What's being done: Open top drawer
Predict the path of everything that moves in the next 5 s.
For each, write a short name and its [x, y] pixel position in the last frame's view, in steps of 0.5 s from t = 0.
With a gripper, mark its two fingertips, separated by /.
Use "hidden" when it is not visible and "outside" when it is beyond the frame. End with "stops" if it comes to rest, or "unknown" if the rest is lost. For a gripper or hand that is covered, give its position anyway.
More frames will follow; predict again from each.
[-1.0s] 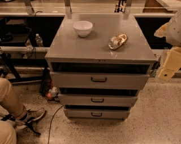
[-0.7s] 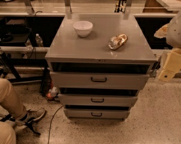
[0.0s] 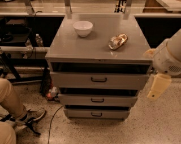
gray drawer with black handle: [99, 76] [99, 76] [99, 76] [99, 76] [99, 76] [99, 76] [99, 76] [99, 76] [99, 76] [99, 78] [99, 83]
robot gripper with yellow fingers: [144, 55]/[148, 99] [136, 68]/[140, 109] [133, 71]/[137, 111] [133, 71]/[135, 109] [131, 70]/[133, 106] [128, 70]/[129, 104] [125, 68]/[126, 100] [122, 67]/[123, 97] [120, 68]/[120, 94] [122, 75]/[122, 89] [127, 84]/[127, 92]

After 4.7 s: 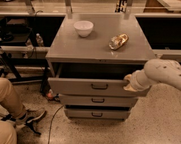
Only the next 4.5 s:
gray drawer with black handle: [100, 80] [99, 84] [99, 85] [99, 86] [99, 89] [99, 90] [99, 91] stops
robot gripper with yellow fingers: [124, 78]/[124, 88] [129, 87]/[128, 94] [130, 90]/[130, 97] [131, 92]/[131, 99] [133, 97]/[132, 106] [134, 100]/[134, 108] [135, 102]/[135, 110] [136, 103]/[136, 112] [142, 93]/[142, 118] [147, 84]/[147, 124]

